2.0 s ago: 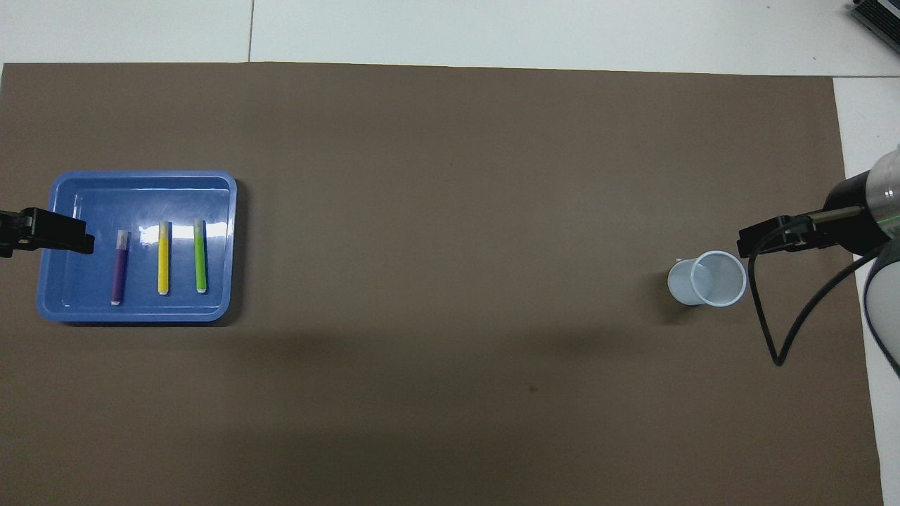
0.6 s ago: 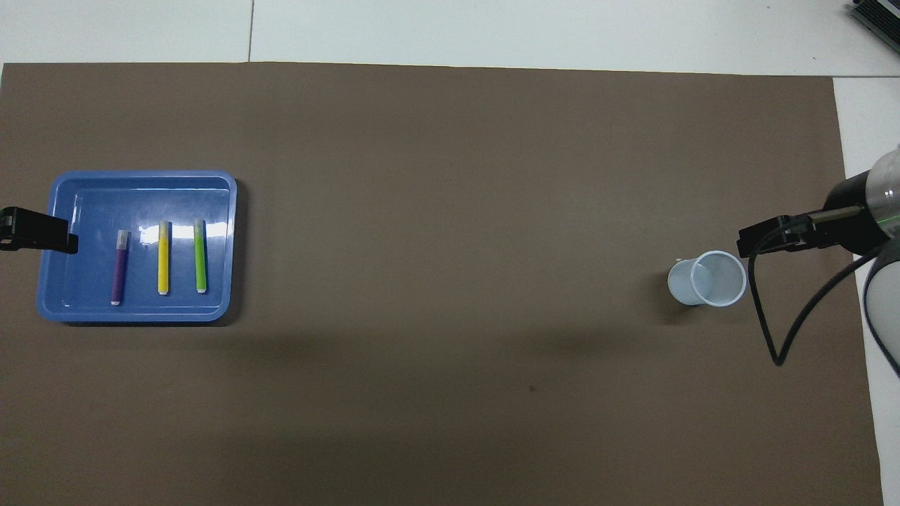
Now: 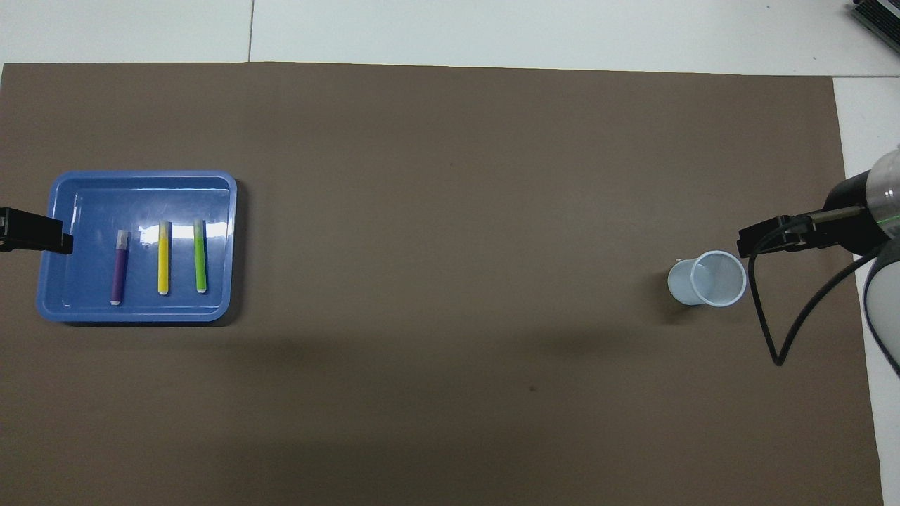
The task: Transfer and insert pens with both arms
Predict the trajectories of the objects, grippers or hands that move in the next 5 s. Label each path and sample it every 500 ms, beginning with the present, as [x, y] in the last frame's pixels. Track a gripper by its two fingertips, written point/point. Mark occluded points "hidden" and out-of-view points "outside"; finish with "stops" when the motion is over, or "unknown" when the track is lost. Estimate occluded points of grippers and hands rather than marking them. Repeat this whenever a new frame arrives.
robot's left gripper: [62, 245]/outside [85, 257]/[13, 264] [117, 259]/[51, 266] [157, 251]/[98, 256] [181, 246]/[126, 250] [198, 245]/[145, 249] [213, 244]/[163, 248] [214, 243]/[174, 246] [200, 241]/[189, 242] stops
robot's right gripper: [818, 239]/[745, 248] [818, 239]/[745, 248] [818, 239]/[745, 248] [818, 239]/[745, 248] [818, 239]/[745, 248] [818, 239]/[745, 248] [818, 239]/[745, 248] [818, 240]/[745, 248] [817, 240]/[744, 249] [798, 233]/[724, 246] [765, 232]/[694, 246]

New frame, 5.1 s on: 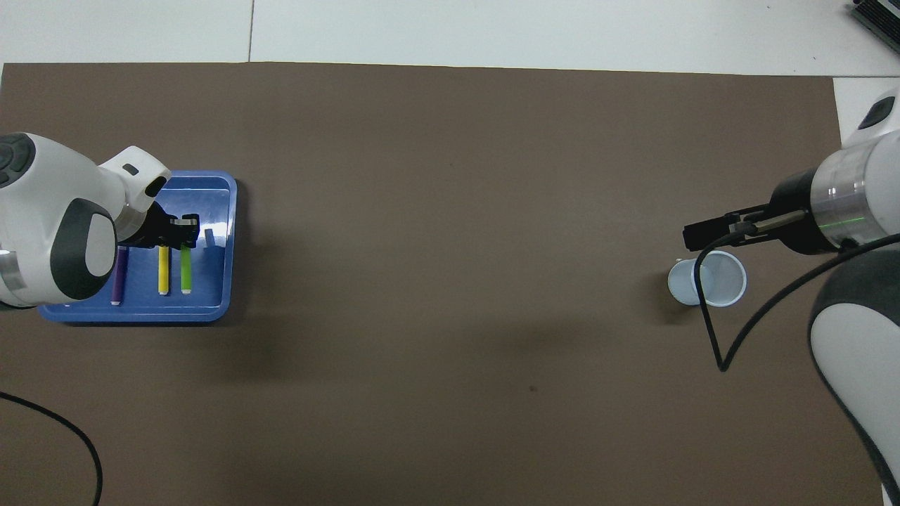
green pen: [186, 254] [185, 244] [214, 236] [245, 244] [267, 270] [284, 285] stops
robot's left gripper: [190, 241]/[180, 243] [187, 227]/[177, 233] [218, 220]/[211, 230] [251, 235]/[247, 246] [267, 273]/[264, 286] [291, 275]/[289, 288] stops
robot's right gripper: [759, 223]/[688, 237] [664, 234]/[605, 223] [552, 246]/[503, 203] [464, 261]/[426, 209] [376, 286]/[338, 233] [332, 319]/[288, 271] [328, 313]/[293, 273] [318, 303]/[299, 282] [329, 292]/[310, 272] [326, 295]/[307, 275] [320, 289]/[311, 280]

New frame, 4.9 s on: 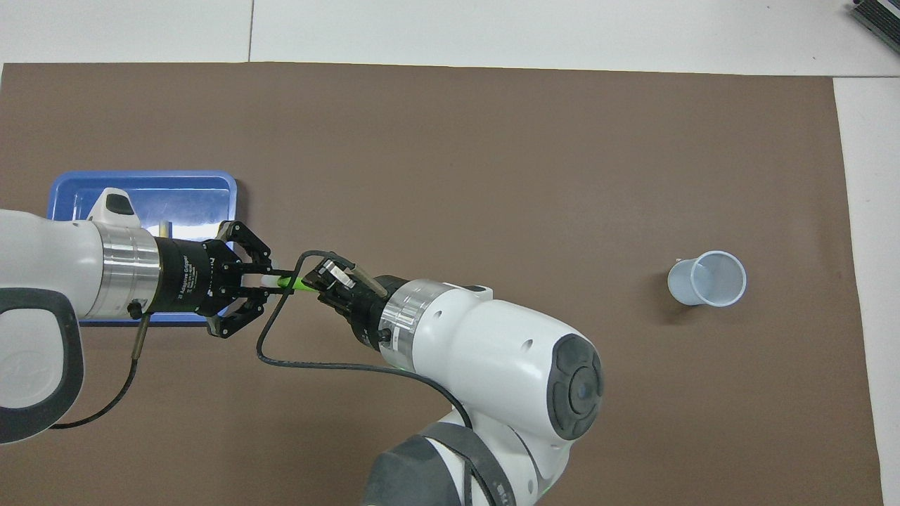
green pen: [283, 282] [289, 283] [337, 287] [444, 289] [537, 287] hidden hidden hidden [706, 273] stops
robot's left gripper: [289, 274]/[288, 287] [290, 274]/[288, 287] [290, 252]/[282, 310] [275, 257]/[249, 317] [201, 287]/[155, 322] [156, 299]/[97, 304] [126, 293]/[63, 288] [116, 280]/[57, 279] [124, 263]/[73, 262] [149, 253]/[101, 252] [166, 250]/[121, 248]
robot's right gripper: [322, 292]/[309, 278] [320, 289]/[312, 281] [348, 288]/[339, 282] [439, 290]/[428, 289] [582, 288]/[572, 293] [716, 266]/[710, 276] [736, 256]/[730, 266] [713, 269]/[705, 278] [723, 255]/[690, 292] [732, 263]/[692, 306] [712, 286]/[663, 311]

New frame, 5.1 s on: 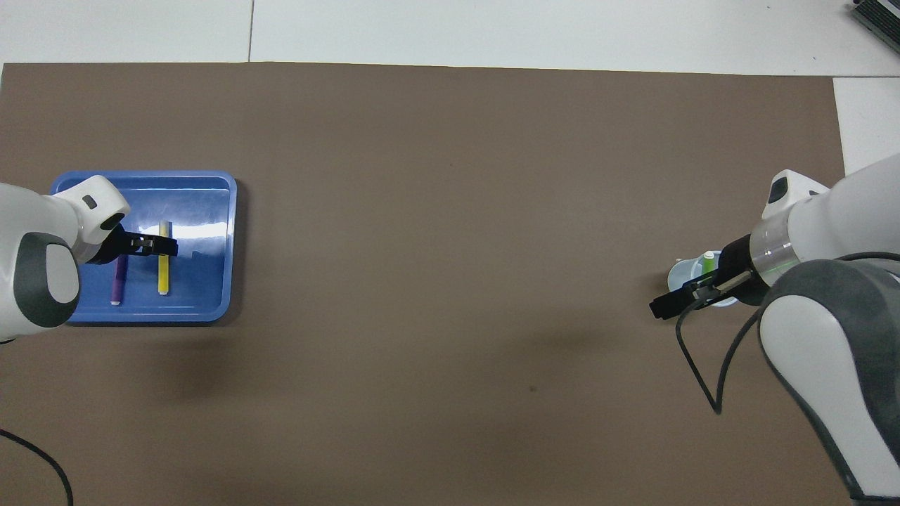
yellow pen: [163, 257] [163, 257] [162, 257] [159, 257] [155, 258] [160, 259] [175, 257] [205, 258] [242, 263] [270, 275] [310, 292]
robot's left gripper: [171, 249]/[126, 247] [177, 251]/[137, 249] [170, 252]/[146, 251] [161, 251]/[153, 251] [163, 254]/[155, 254] [163, 253]/[155, 254] [175, 246]/[166, 250] [208, 242]/[202, 250] [245, 257]/[241, 268] [287, 270]/[286, 282] [322, 298]/[322, 310]
robot's right gripper: [706, 288]/[656, 310] [673, 300]/[619, 313] [659, 301]/[604, 312] [651, 303]/[595, 313] [648, 301]/[592, 310] [648, 302]/[592, 310] [631, 306]/[573, 308] [594, 307]/[538, 298] [501, 310]/[448, 284] [426, 315]/[379, 275] [384, 319]/[339, 276]

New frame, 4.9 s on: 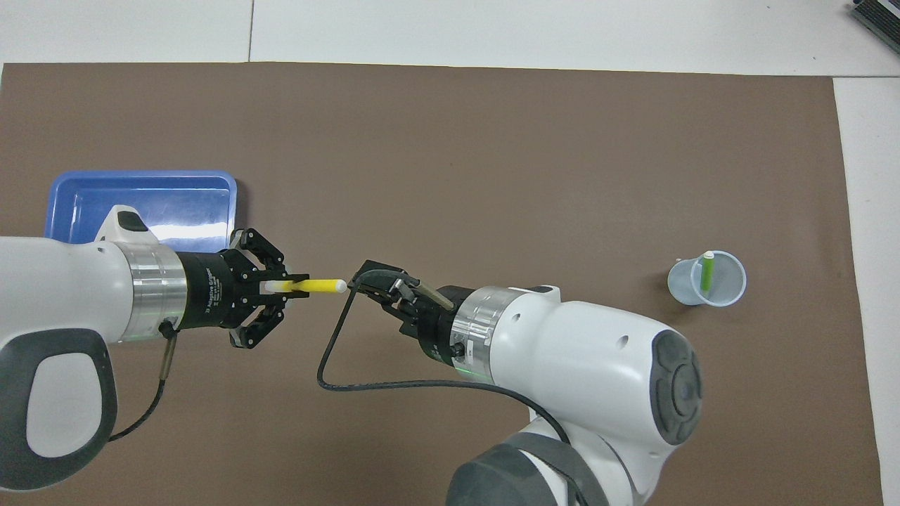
yellow pen: [304, 285] [330, 315] [330, 315] [330, 315] [330, 314] [329, 313] [334, 316] [383, 317] [471, 306] [661, 287] hidden
robot's left gripper: [315, 288]/[315, 300] [327, 305]/[328, 317] [327, 305]/[328, 317] [327, 305]/[328, 317] [327, 305]/[328, 317] [325, 304]/[326, 316] [326, 299]/[328, 325] [326, 297]/[327, 327] [290, 311]/[280, 337] [213, 331]/[193, 347] [135, 344]/[110, 351]
robot's right gripper: [398, 322]/[351, 281] [357, 316]/[314, 273] [354, 329]/[312, 290] [353, 332]/[322, 305] [359, 319]/[337, 299] [353, 316]/[343, 307] [354, 317]/[343, 308] [412, 311]/[401, 305] [530, 297]/[519, 299] [671, 278]/[663, 286] [724, 243]/[718, 255]

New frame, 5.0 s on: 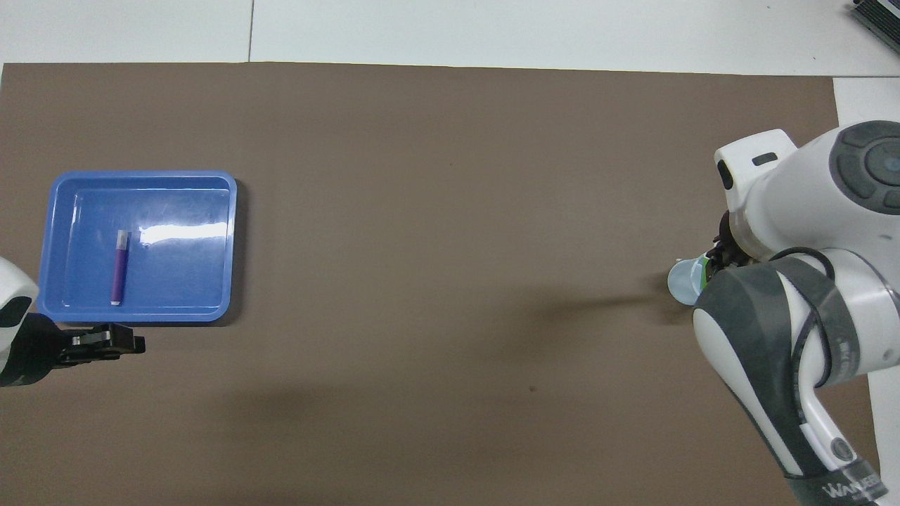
purple pen: [120, 267] [120, 267] [120, 267] [120, 267] [120, 267] [120, 267] [120, 267] [121, 266] [128, 264] [151, 263] [188, 265]
robot's left gripper: [139, 344]/[115, 351] [88, 335]/[62, 338] [100, 305]/[71, 306] [110, 279]/[82, 281] [122, 261]/[95, 263] [127, 252]/[100, 255] [129, 250]/[108, 252] [124, 250]/[115, 251] [123, 248]/[114, 250] [155, 244]/[146, 249] [182, 245]/[175, 253]
robot's right gripper: [721, 244]/[715, 255] [723, 261]/[718, 272] [722, 274]/[716, 284] [714, 278]/[708, 288] [705, 275]/[699, 285] [712, 264]/[693, 292] [723, 260]/[704, 291] [693, 265]/[671, 301] [640, 282]/[594, 316] [603, 296]/[548, 300] [578, 308]/[523, 295]

